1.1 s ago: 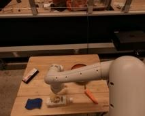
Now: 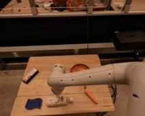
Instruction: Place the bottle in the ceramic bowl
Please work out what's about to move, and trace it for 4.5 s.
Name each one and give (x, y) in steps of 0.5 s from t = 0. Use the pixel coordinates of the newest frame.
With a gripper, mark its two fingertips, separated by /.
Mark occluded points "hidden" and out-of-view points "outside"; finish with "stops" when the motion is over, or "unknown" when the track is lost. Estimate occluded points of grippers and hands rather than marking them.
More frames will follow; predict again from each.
white plastic bottle: (59, 101) (59, 99) (60, 97) (61, 95) (62, 93) (63, 90) (64, 88) (64, 86) (65, 84) (66, 82)
robot's right gripper: (60, 92)/(56, 97) (61, 90)/(53, 102) (57, 90)/(53, 108) (55, 94)/(56, 108) (55, 98)/(55, 102) (55, 99)/(55, 100) (55, 96)/(55, 97) (56, 92)/(56, 93) (59, 88)/(59, 89) (61, 86)/(61, 87)

